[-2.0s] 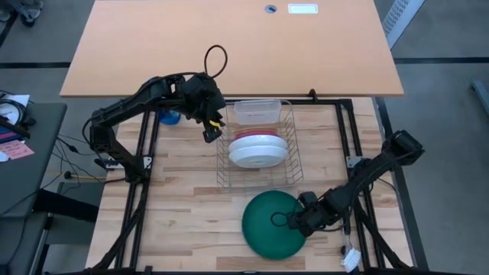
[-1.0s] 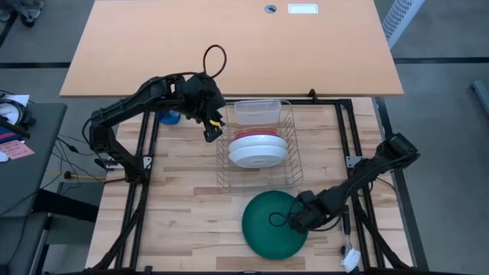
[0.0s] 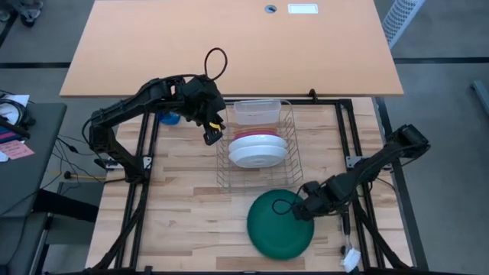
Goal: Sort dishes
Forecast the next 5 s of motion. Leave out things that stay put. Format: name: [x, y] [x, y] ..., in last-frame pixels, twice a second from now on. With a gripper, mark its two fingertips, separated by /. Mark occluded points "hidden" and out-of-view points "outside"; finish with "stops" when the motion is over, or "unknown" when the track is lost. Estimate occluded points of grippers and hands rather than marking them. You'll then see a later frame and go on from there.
green plate: [280, 224] [284, 223] [285, 222] [286, 223] [281, 223] [276, 218] [272, 218] [272, 221] [277, 221] stops
left gripper: [225, 128]/[223, 132] [225, 128]/[223, 133] [224, 160]/[221, 163] [237, 198]/[234, 201] [247, 217]/[245, 219] [247, 220]/[245, 222] [245, 221]/[243, 224] [244, 220]/[243, 223] [248, 218]/[246, 222] stops
right gripper: [294, 213]/[299, 219] [296, 209]/[301, 215] [296, 209]/[302, 214] [297, 206]/[303, 212] [294, 206]/[300, 212] [290, 203]/[296, 209] [288, 203]/[294, 210] [290, 208]/[297, 215] [296, 209]/[305, 216] [299, 211]/[310, 218] [302, 210]/[314, 217]

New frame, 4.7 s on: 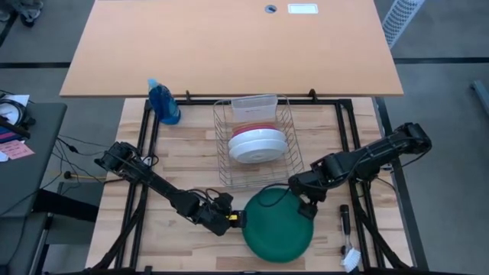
green plate: [277, 225] [279, 225] [277, 225] [270, 225] [265, 223] [264, 223] [264, 225] [264, 225] [261, 226] [262, 226] [260, 221]
right gripper: [300, 212]/[312, 219] [303, 209]/[316, 215] [300, 214]/[313, 221] [298, 217]/[308, 224] [287, 222]/[295, 229] [283, 224]/[293, 232] [282, 222]/[292, 230] [281, 222]/[291, 229] [281, 223]/[291, 231] [281, 223]/[291, 232] [279, 217]/[289, 226]

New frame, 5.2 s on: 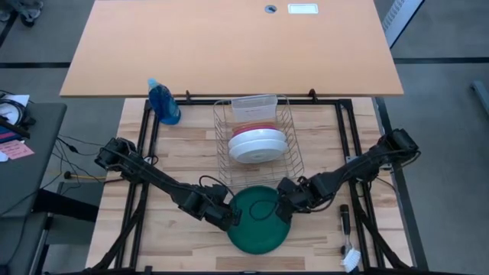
green plate: [259, 219] [266, 221] [265, 216] [265, 216] [264, 216] [265, 215] [266, 216] [268, 217] [268, 218] [267, 221] [268, 224]
right gripper: [277, 215]/[288, 224] [283, 211]/[294, 220] [281, 205]/[292, 215] [281, 205]/[291, 214] [280, 205]/[291, 214] [280, 205]/[291, 214] [280, 204]/[291, 213] [281, 204]/[291, 213] [284, 205]/[295, 213] [283, 211]/[294, 217] [285, 213]/[295, 218]

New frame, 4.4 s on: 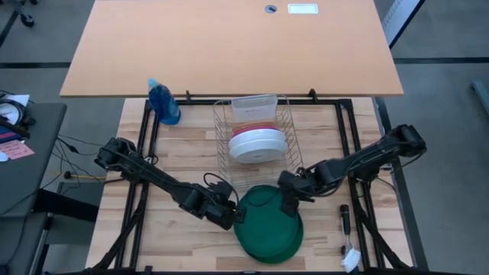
green plate: [267, 221] [268, 223] [267, 225] [269, 228] [270, 229] [270, 228] [269, 228] [266, 229] [266, 230] stops
left gripper: [246, 216]/[243, 220] [247, 218]/[244, 222] [248, 219]/[244, 222] [248, 219]/[244, 222] [248, 221]/[244, 224] [247, 221]/[244, 224] [246, 221]/[244, 224] [247, 220]/[244, 223] [248, 224]/[246, 227] stops
right gripper: [283, 210]/[293, 217] [284, 212]/[295, 218] [283, 212]/[294, 218] [285, 216]/[296, 222] [286, 221]/[296, 226] [294, 227]/[303, 234] [298, 232]/[307, 239] [298, 232]/[306, 240] [298, 232]/[306, 240] [299, 232]/[307, 240] [304, 224]/[312, 232]

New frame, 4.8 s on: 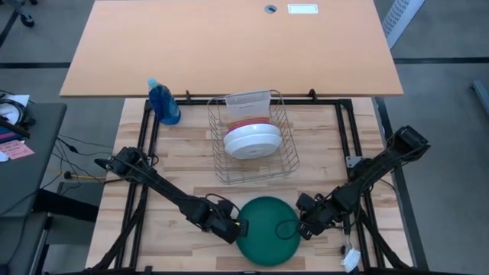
green plate: [268, 231] [271, 233] [274, 235] [277, 196] [274, 201] [276, 197] [287, 162] [301, 51] [312, 37] [322, 23] [329, 14]
left gripper: [249, 228]/[248, 231] [248, 225]/[247, 226] [247, 221]/[246, 222] [244, 190]/[243, 192] [241, 192]/[241, 193] [235, 179]/[232, 182] [219, 138]/[217, 141] [197, 108]/[195, 111] [207, 111]/[206, 114] [218, 114]/[216, 117] [225, 114]/[222, 117]
right gripper: [300, 232]/[308, 240] [311, 212]/[319, 221] [323, 191]/[330, 202] [309, 203]/[322, 222] [296, 209]/[310, 222] [304, 211]/[306, 214] [322, 178]/[324, 181] [349, 84]/[351, 88] [344, 76]/[346, 80] [339, 69]/[340, 73] [333, 64]/[334, 68]

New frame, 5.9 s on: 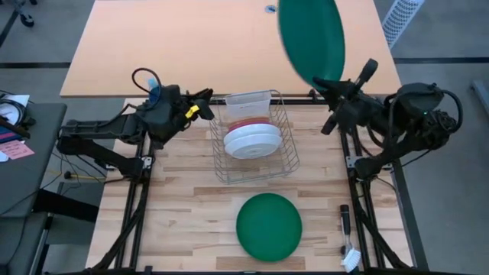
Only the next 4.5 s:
green plate: [311, 32] [305, 66] [293, 82] [279, 110] [265, 138] [257, 154] [256, 154] stops
left gripper: [213, 90]/[208, 89] [217, 93]/[213, 93] [215, 73]/[214, 74] [220, 83]/[218, 85] [224, 94]/[223, 96] [221, 107]/[220, 110] [209, 122]/[207, 127] [212, 139]/[210, 142] stops
right gripper: [313, 79]/[314, 82] [312, 100]/[310, 103] [310, 107]/[309, 110] [296, 125]/[296, 126] [282, 144]/[283, 143] [273, 155]/[275, 153] [272, 156]/[274, 154] [270, 155]/[271, 153] [267, 154]/[269, 152] [266, 154]/[267, 151]

